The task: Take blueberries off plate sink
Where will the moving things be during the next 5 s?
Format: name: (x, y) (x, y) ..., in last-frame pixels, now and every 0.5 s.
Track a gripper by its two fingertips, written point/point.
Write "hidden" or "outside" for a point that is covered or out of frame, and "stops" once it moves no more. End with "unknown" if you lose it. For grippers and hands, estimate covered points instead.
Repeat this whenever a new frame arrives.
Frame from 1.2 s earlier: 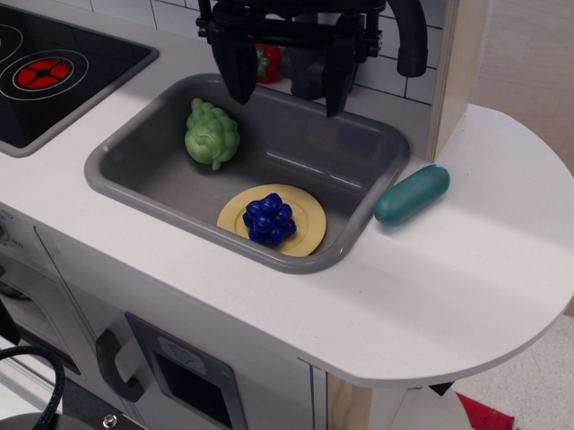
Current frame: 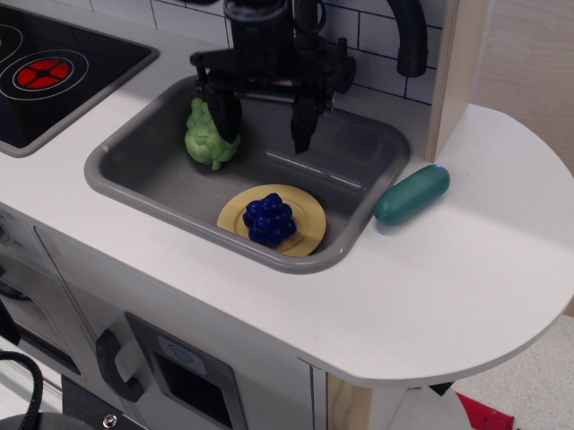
blue toy blueberry cluster: (269, 220) (269, 220) (269, 221) (268, 224) (268, 226) (272, 216) (292, 168) (270, 149) (224, 153) (185, 166) (162, 174)
black robot gripper: (230, 142)/(301, 152) (235, 187)/(304, 199) (240, 214)/(304, 227) (244, 215)/(301, 226) (247, 216)/(297, 226) (254, 203)/(299, 210) (271, 157)/(318, 159) (249, 139)/(294, 140) (205, 142)/(247, 145) (168, 155)/(209, 160) (145, 162)/(186, 168)

